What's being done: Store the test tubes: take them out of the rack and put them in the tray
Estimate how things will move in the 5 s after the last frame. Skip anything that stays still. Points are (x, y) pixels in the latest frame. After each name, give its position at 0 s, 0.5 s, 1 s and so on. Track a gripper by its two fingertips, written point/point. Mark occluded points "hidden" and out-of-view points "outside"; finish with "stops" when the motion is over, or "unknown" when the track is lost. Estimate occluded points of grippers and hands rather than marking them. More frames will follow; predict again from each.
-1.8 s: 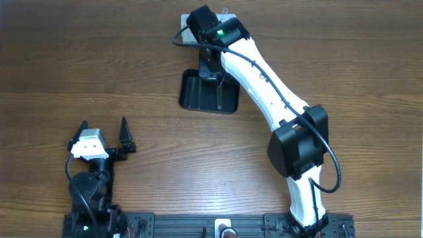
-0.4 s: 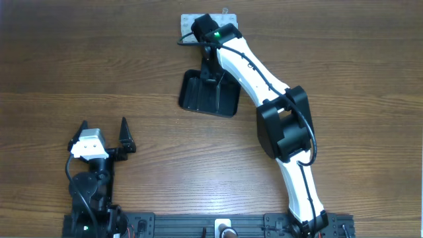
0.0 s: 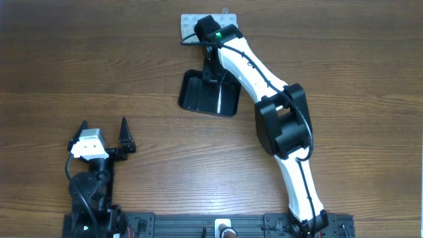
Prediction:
clear test tube: (219, 99) (221, 99) (229, 95) (231, 95) stops
robot's right gripper: (220, 81)/(223, 81) (221, 82)/(223, 82) (222, 79)/(231, 79) (216, 76)/(230, 75) (209, 12)/(241, 11) outside (212, 4)/(238, 1) (211, 7)/(236, 4) (212, 9)/(236, 6) (222, 9)/(228, 8) (223, 9)/(226, 8)

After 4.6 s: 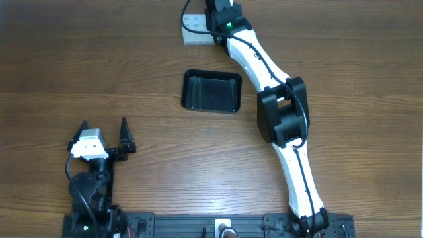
clear test tube: hidden hidden hidden hidden (221, 73) (221, 79) (219, 86) (216, 91) (215, 94) stops
robot's right gripper: (223, 8)/(226, 8) (223, 9)/(226, 9) (224, 2)/(227, 2) outside (219, 43)/(221, 43) (219, 58)/(222, 58) (217, 70)/(220, 70) (215, 78)/(217, 78) (213, 83)/(215, 83) stops

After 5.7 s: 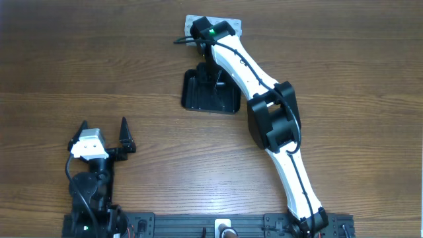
robot's right gripper: (206, 88)/(226, 87) (199, 69)/(231, 68) (223, 65)/(260, 62) (265, 80)/(309, 78) (288, 92)/(333, 94) (263, 101)/(302, 90) (272, 127)/(306, 118) (279, 143)/(312, 138) (291, 133)/(327, 132) stops

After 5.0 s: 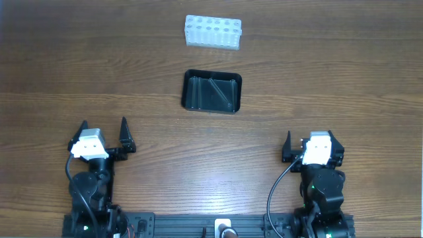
robot's right gripper: (291, 132)/(328, 132) (288, 125)/(326, 123) (285, 123)/(322, 120) (285, 123)/(321, 120) (287, 122)/(323, 121) (291, 121)/(328, 121) stops

